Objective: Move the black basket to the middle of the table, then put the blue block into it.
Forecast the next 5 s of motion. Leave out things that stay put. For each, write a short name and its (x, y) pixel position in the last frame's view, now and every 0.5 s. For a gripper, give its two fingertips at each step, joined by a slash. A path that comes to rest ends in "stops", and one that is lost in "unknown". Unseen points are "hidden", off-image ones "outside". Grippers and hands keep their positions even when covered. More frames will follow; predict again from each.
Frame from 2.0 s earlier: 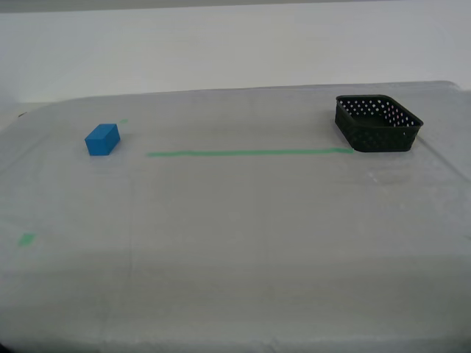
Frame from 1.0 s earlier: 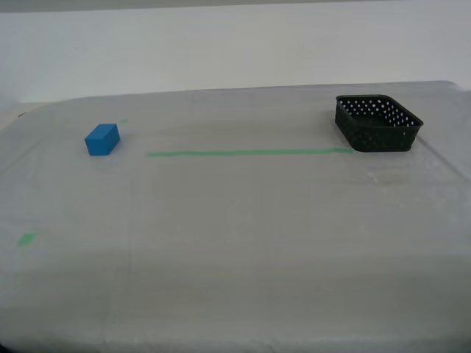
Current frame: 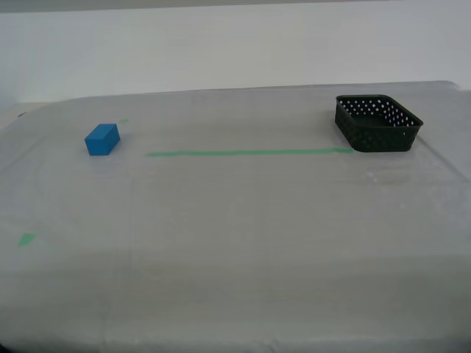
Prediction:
right gripper: outside outside outside outside outside (464, 12)/(467, 12) (460, 12)/(464, 13) (452, 18)/(456, 18) (442, 28)/(446, 29) (432, 39)/(435, 40) (427, 48)/(432, 48)

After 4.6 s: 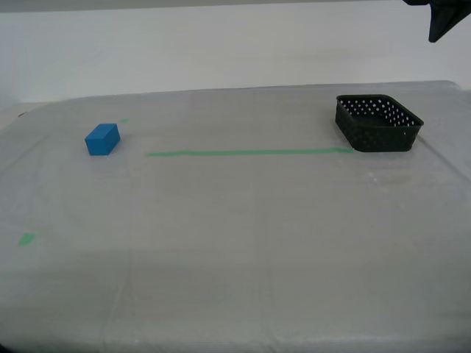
right gripper: (430, 41)/(433, 42) (426, 50)/(431, 50) (422, 54)/(432, 54) (413, 54)/(441, 53) (405, 53)/(445, 52) (402, 54)/(442, 53) (397, 72)/(436, 71) (392, 91)/(431, 91) (389, 104)/(426, 103) (385, 113)/(422, 112) (384, 119)/(420, 118)

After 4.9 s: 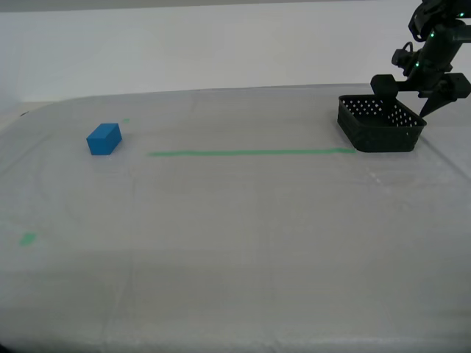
black perforated basket: (379, 123) (379, 123) (379, 123) (379, 123) (380, 123) (383, 123) (387, 108) (370, 89) (330, 79) (281, 86) (260, 102)
right gripper: (384, 118)/(420, 117) (385, 122)/(421, 121) (387, 124)/(419, 123) (391, 123)/(414, 122) (397, 122)/(409, 121) (400, 122)/(406, 121) (406, 105)/(410, 104) (390, 85)/(394, 85) (351, 75)/(356, 75) (305, 82)/(310, 82) (287, 99)/(291, 99)

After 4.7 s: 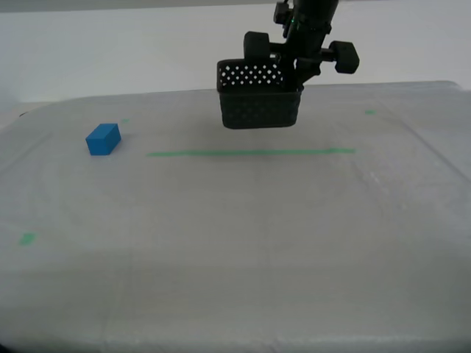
black perforated basket: (260, 93) (260, 110) (259, 126) (259, 139) (260, 147) stops
right gripper: (286, 90)/(291, 90) (287, 107)/(292, 107) (288, 125)/(292, 125) (287, 136)/(294, 136) (285, 138)/(296, 138) (280, 139)/(302, 139) (273, 137)/(308, 138) (272, 119)/(315, 122) (302, 89)/(349, 90) (357, 61)/(408, 60) (409, 51)/(458, 49)

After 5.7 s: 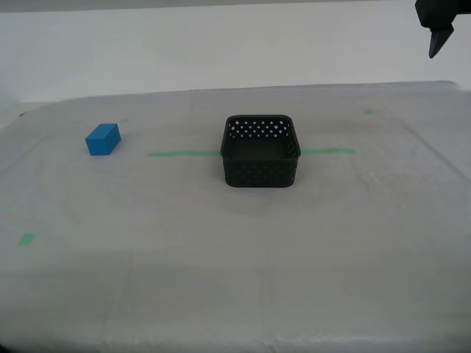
left gripper: outside outside outside outside outside (41, 3)/(46, 3) (56, 24)/(60, 23) (76, 58)/(80, 58) (80, 74)/(90, 74) (76, 80)/(96, 80) (66, 77)/(106, 77)

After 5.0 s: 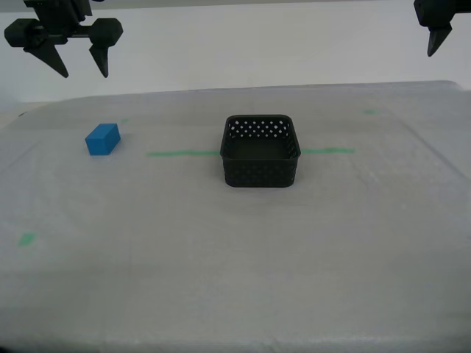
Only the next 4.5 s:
blue block: (103, 139) (103, 139) (103, 139) (103, 139) (103, 139) (102, 139) (101, 140) (103, 128) (108, 108) (143, 100)
left gripper: (66, 77)/(106, 77) (70, 85)/(110, 85) (74, 114)/(114, 112) (82, 141)/(120, 138) (84, 145)/(121, 144) (85, 145)/(117, 144) (86, 144)/(112, 145) (90, 132)/(114, 133) (96, 113)/(120, 114) (131, 106)/(156, 107)

